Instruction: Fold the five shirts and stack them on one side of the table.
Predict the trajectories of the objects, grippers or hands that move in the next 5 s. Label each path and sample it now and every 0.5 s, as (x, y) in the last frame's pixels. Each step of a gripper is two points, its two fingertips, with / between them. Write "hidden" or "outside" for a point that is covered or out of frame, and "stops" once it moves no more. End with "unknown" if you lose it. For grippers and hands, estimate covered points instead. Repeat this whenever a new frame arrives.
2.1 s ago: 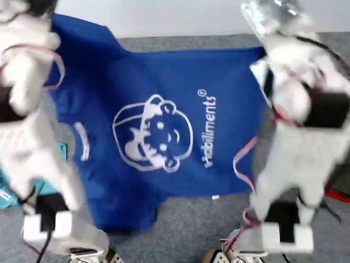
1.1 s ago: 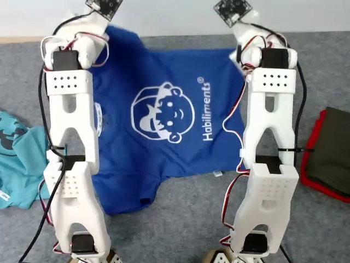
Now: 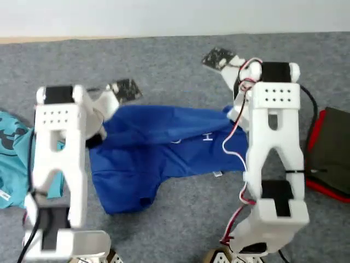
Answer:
blue printed T-shirt: (159, 150) (160, 153) (164, 133) (166, 119) (181, 122) (208, 146) (202, 150) stops
left gripper: (102, 141)/(99, 144) (99, 160)/(96, 163) (100, 117)/(97, 120) (81, 73)/(66, 74) (59, 26)/(25, 23) outside (120, 93)/(130, 96) (161, 108)/(173, 114) (174, 119)/(186, 123) (167, 124)/(176, 127) (160, 128)/(168, 129)
right gripper: (235, 116)/(238, 118) (243, 109)/(247, 111) (251, 60)/(254, 62) (265, 42)/(268, 44) (275, 49)/(279, 51) (280, 82)/(284, 85) (272, 107)/(275, 110) (273, 119)/(276, 122) stops

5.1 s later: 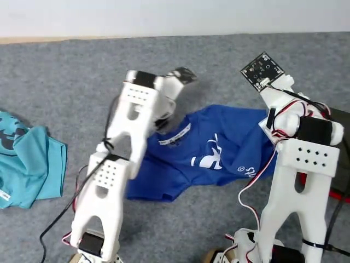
blue printed T-shirt: (201, 152) (201, 152) (192, 152) (183, 151) (179, 153) (179, 153) (179, 153) (179, 153) (179, 142) (172, 104) (162, 113)
left gripper: (159, 128)/(166, 130) (183, 142)/(188, 142) (157, 151)/(162, 150) (131, 159)/(136, 158) (117, 153)/(130, 162) (133, 122)/(148, 127) (152, 118)/(165, 123) (155, 123)/(159, 123) (137, 88)/(141, 87) (87, 19)/(92, 20) (11, 37)/(16, 40)
right gripper: (275, 119)/(278, 122) (275, 119)/(278, 122) (260, 121)/(263, 124) (245, 123)/(248, 125) (245, 123)/(248, 125) (245, 123)/(248, 125) (245, 123)/(248, 125) (245, 123)/(248, 125) (252, 100)/(255, 103) (294, 63)/(299, 61) (335, 80)/(339, 79)

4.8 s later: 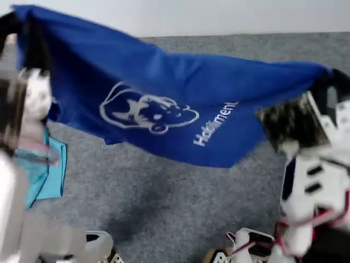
blue printed T-shirt: (159, 90) (167, 148) (170, 141) (169, 159) (167, 140) (168, 127) (167, 134) (164, 147) (163, 153) stops
left gripper: (19, 13)/(27, 16) (0, 74)/(0, 75) (0, 107)/(0, 108) (12, 107)/(13, 107) (66, 59)/(71, 60) (89, 46)/(94, 47) (102, 75)/(105, 76) (102, 118)/(105, 118) (97, 146)/(100, 145) (90, 150)/(97, 154) (80, 148)/(90, 156)
right gripper: (325, 76)/(332, 72) (349, 87)/(349, 89) (349, 97)/(349, 100) (335, 95)/(336, 97) (273, 72)/(278, 69) (256, 52)/(261, 49) (247, 74)/(251, 73) (246, 112)/(249, 114) (248, 141)/(251, 142) (248, 148)/(256, 151) (250, 149)/(261, 152)

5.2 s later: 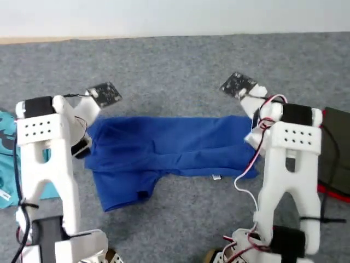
left gripper: (75, 148)/(86, 156) (67, 143)/(79, 148) (67, 145)/(79, 150) (67, 148)/(79, 153) (67, 148)/(79, 153) (62, 149)/(75, 154) (59, 150)/(72, 154) stops
right gripper: (252, 149)/(262, 152) (235, 127)/(246, 128) (227, 118)/(238, 119) (224, 106)/(234, 107) (224, 111)/(234, 112) (227, 132)/(237, 133) (227, 140)/(237, 141) (221, 146)/(231, 146) (213, 163)/(223, 161) (206, 146)/(216, 145) (208, 151)/(218, 149)

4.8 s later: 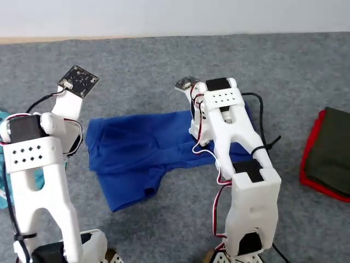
left gripper: (59, 150)/(72, 154) (59, 150)/(72, 154) (59, 150)/(72, 154) (59, 150)/(72, 154) (59, 150)/(72, 154) (59, 150)/(72, 154) (60, 150)/(74, 151) (44, 151)/(59, 150) (43, 152)/(57, 151) (43, 151)/(57, 150) (41, 149)/(55, 147)
right gripper: (206, 148)/(216, 146) (211, 155)/(221, 153) (210, 145)/(220, 143) (197, 144)/(207, 141) (205, 162)/(214, 159) (205, 163)/(214, 159) (219, 150)/(230, 149) (232, 161)/(242, 161) (238, 153)/(247, 155) (235, 139)/(245, 141) (250, 144)/(260, 147)

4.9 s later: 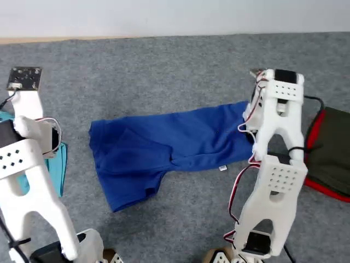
right gripper: (249, 141)/(259, 144) (255, 156)/(265, 158) (232, 128)/(243, 129) (184, 164)/(191, 159) (148, 190)/(153, 183) (131, 203)/(135, 196) (127, 195)/(131, 190) (126, 182)/(129, 178) (126, 170)/(128, 166) (125, 162)/(129, 157) (124, 156)/(129, 149)

